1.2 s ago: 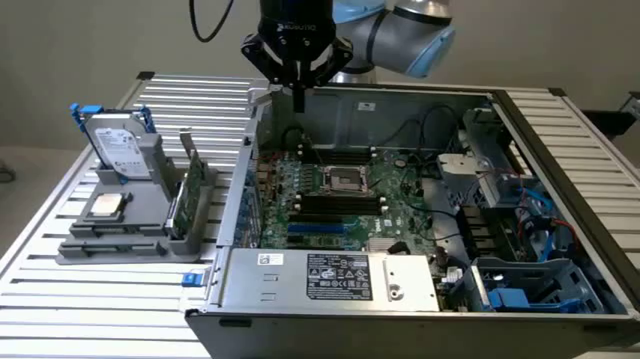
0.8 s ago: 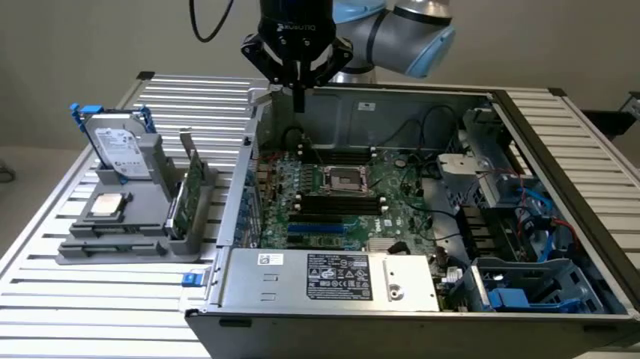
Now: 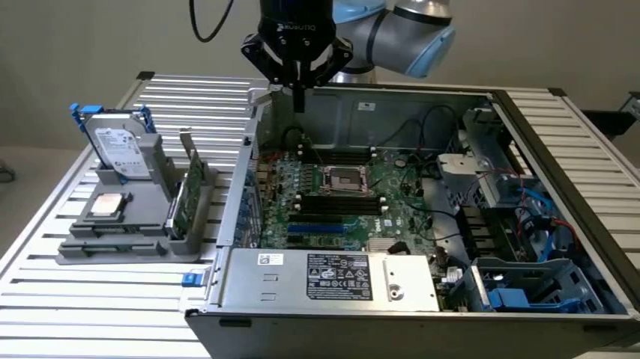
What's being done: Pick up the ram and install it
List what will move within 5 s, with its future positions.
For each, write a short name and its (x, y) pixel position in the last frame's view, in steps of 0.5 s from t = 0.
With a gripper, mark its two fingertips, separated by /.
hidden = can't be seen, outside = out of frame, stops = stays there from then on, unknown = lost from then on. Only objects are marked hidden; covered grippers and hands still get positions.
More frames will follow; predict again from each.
gripper: (300, 107)/(299, 107) (291, 107)/(291, 107) (275, 107)/(274, 107) (259, 108)/(259, 108) (244, 110)/(243, 110) (230, 113)/(230, 113) (213, 117)/(212, 117) (194, 120)/(193, 120) (175, 124)/(174, 124) (156, 127)/(156, 126) (137, 130)/(137, 130)

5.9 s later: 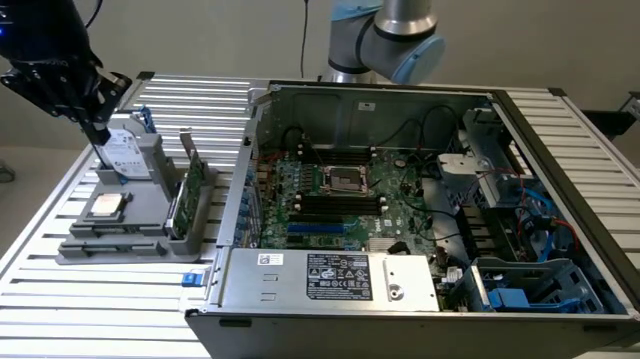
gripper: (101, 138)/(101, 138) (83, 141)/(83, 141) (74, 142)/(73, 141) (75, 142)/(74, 142) stops

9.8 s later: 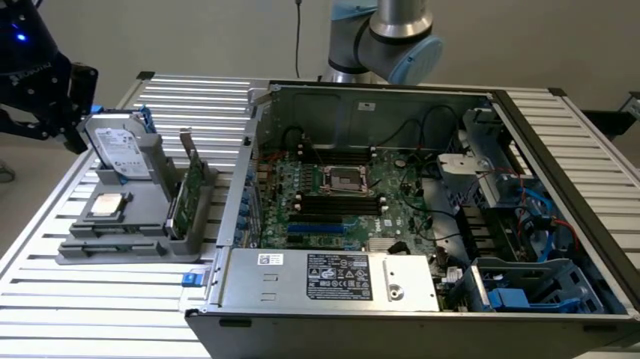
gripper: (77, 147)/(77, 148) (77, 148)/(77, 148) (77, 149)/(77, 149) (77, 149)/(77, 149) (77, 150)/(77, 150) (77, 150)/(77, 151) (76, 151)/(76, 151) (78, 148)/(75, 153) (81, 148)/(73, 162) (82, 156)/(74, 170) (83, 165)/(76, 180)

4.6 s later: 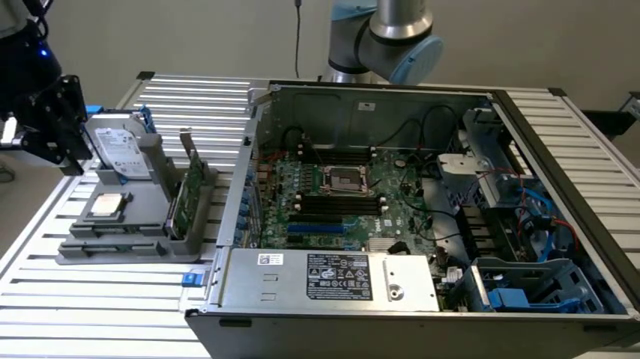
gripper: (83, 157)/(74, 172) (84, 167)/(76, 182) (85, 176)/(77, 191) (87, 183)/(80, 198) (89, 189)/(83, 204) (91, 197)/(85, 212) (93, 205)/(87, 221) (95, 212)/(89, 228) (97, 218)/(91, 234) (99, 223)/(94, 239) (101, 227)/(96, 243)

